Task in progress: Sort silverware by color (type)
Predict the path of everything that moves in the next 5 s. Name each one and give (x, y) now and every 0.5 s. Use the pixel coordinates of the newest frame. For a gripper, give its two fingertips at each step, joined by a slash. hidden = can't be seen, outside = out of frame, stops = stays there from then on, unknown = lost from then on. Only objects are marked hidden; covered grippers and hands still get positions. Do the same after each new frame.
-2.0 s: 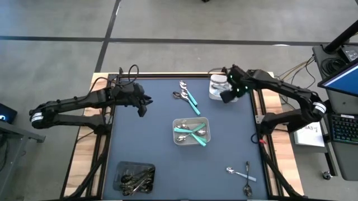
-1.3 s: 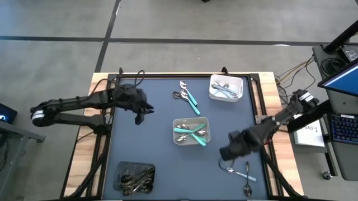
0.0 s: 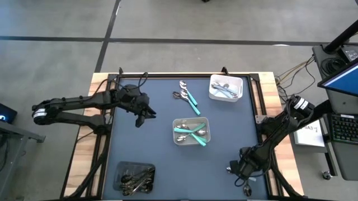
black metal spoon: (248, 180) (241, 168) (220, 137) (194, 102) (184, 97) (179, 95) (175, 95) (173, 95) (169, 102) (157, 130) (141, 166)
robot's left gripper: (156, 114)/(156, 117) (156, 114)/(156, 117) (161, 108)/(161, 111) (174, 100)/(174, 102) (175, 97)/(176, 100) (176, 91)/(177, 97) (173, 89)/(175, 93) (173, 93)/(173, 94) (171, 95)/(171, 95) (155, 138)/(155, 138) (140, 171)/(140, 171)
robot's right gripper: (246, 171)/(250, 171) (247, 174)/(248, 174) (219, 131)/(219, 131) (194, 86)/(194, 86) (185, 85)/(186, 85) (177, 87)/(177, 86) (172, 89)/(172, 88) (171, 90)/(172, 89) (178, 95)/(182, 91) (202, 99)/(205, 95) (205, 110)/(207, 106)

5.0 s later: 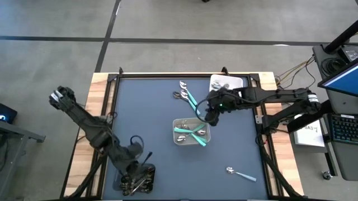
black metal spoon: (141, 166) (139, 174) stops
spoon with light blue handle: (241, 174) (241, 174) (241, 174) (241, 174) (241, 174) (241, 173) (239, 162) (233, 141) hidden (226, 91) (225, 91)
robot's left gripper: (140, 171)/(140, 171) (135, 178)/(136, 179) (147, 171)/(148, 173) (151, 168)/(151, 169) (151, 168)/(151, 169) (150, 168)/(151, 169) (151, 167)/(151, 169) (158, 157)/(158, 159) (164, 131)/(165, 132) (163, 103)/(164, 104) (170, 97)/(171, 98)
robot's right gripper: (205, 110)/(207, 106) (221, 135)/(222, 131) (239, 156)/(241, 153) (245, 173)/(247, 169) (242, 175)/(244, 171) (241, 174)/(243, 171) (241, 171)/(242, 170) (226, 135)/(226, 135) (224, 90)/(224, 89) (223, 87)/(225, 86) (214, 83)/(218, 81)

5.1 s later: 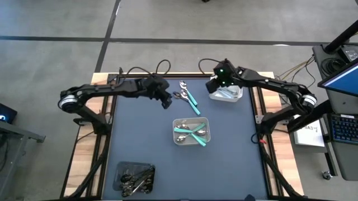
spoon with teal handle: (189, 93) (189, 93) (189, 93) (189, 93) (186, 93) (186, 102) (188, 119) (190, 126) (191, 129) stops
robot's left gripper: (171, 96)/(172, 97) (165, 82)/(167, 83) (150, 79)/(151, 80) (142, 79)/(143, 80) (136, 78)/(138, 80) (131, 75)/(132, 76) (132, 75)/(134, 77) (132, 78)/(134, 79) (133, 76)/(135, 78) (134, 75)/(136, 76) (133, 70)/(135, 72)
robot's right gripper: (211, 83)/(214, 81) (194, 87)/(197, 85) (188, 94)/(191, 93) (190, 96)/(193, 95) (190, 96)/(191, 95) (189, 108)/(190, 107) (191, 123)/(191, 122) (192, 129)/(193, 125) (190, 105)/(194, 103) (186, 106)/(189, 104) (188, 103)/(191, 102)

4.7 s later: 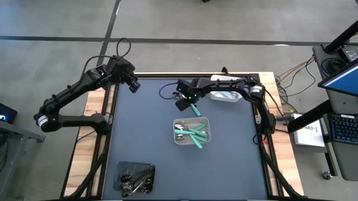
spoon with teal handle: (191, 104) (191, 104) (191, 103) (189, 101) (187, 120) (191, 126) (192, 129) stops
robot's left gripper: (134, 74)/(135, 75) (133, 69)/(134, 71) (132, 69)/(133, 70) (132, 68)/(133, 70) (131, 70)/(132, 72) (134, 85)/(135, 87) (146, 94)/(146, 95) (165, 91)/(165, 93) (176, 91)/(176, 93) (181, 91)/(181, 95) (183, 96)/(183, 99)
robot's right gripper: (186, 104)/(189, 103) (189, 104)/(192, 102) (191, 102)/(192, 102) (189, 100)/(190, 100) (184, 119)/(184, 118) (187, 131)/(188, 129) (192, 131)/(195, 128) (200, 122)/(203, 119) (206, 110)/(209, 107) (221, 111)/(224, 108) (226, 107)/(229, 104)

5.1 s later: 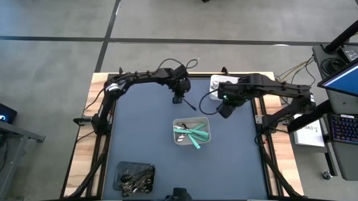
black metal spoon: (186, 101) (185, 100) (182, 95) (178, 93) (167, 98) (164, 100) (166, 99) (166, 99) (165, 99) stops
robot's left gripper: (184, 93)/(184, 97) (182, 91)/(181, 94) (177, 90)/(175, 93) (170, 92)/(171, 95) (156, 101)/(157, 104) (156, 104)/(158, 107) (166, 97)/(168, 100) (163, 98)/(165, 100) (161, 96)/(164, 97) (156, 100)/(159, 101) (159, 102)/(160, 103)

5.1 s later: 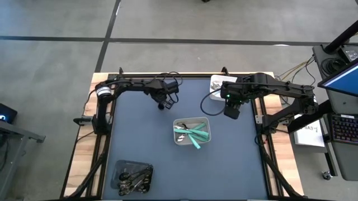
black metal spoon: (162, 99) (159, 100) hidden hidden hidden (157, 101) (159, 101) (163, 101) (153, 123) hidden hidden
robot's left gripper: (160, 102)/(160, 102) (164, 103)/(165, 103) (158, 105)/(158, 108) (159, 105)/(158, 108) (158, 100)/(157, 104) (157, 101)/(156, 104) (158, 105)/(158, 105) (166, 101)/(166, 101) (161, 119)/(161, 119) (137, 164)/(137, 164) (131, 177)/(132, 179)
robot's right gripper: (229, 102)/(231, 99) (230, 102)/(231, 98) (230, 102)/(231, 99) (229, 102)/(231, 99) (229, 102)/(231, 99) (229, 102)/(231, 99) (228, 102)/(230, 98) (228, 102)/(230, 98) (224, 101)/(226, 97) (216, 103)/(218, 99) (214, 108)/(216, 104)

